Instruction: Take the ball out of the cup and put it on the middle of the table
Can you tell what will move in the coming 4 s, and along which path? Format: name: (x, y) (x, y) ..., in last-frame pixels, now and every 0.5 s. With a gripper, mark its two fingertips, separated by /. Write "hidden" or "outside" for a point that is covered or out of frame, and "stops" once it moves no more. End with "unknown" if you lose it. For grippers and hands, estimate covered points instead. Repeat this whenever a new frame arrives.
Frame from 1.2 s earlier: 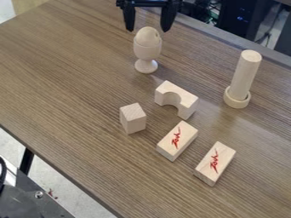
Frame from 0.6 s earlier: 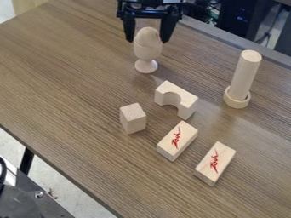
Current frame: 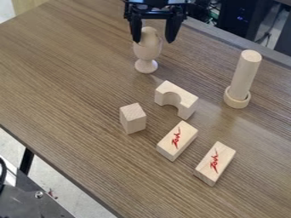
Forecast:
wooden ball: (148, 39) (149, 38) (149, 37) (154, 29) (160, 21) (183, 23) (198, 44) (192, 62) (188, 72)
black robot gripper: (137, 42)/(170, 42) (138, 39)/(165, 39) (138, 38)/(163, 37) (143, 30)/(168, 28) (147, 22)/(174, 20) (170, 24)/(198, 23) (184, 45)/(213, 46) (179, 61)/(206, 64) (176, 71)/(202, 74)

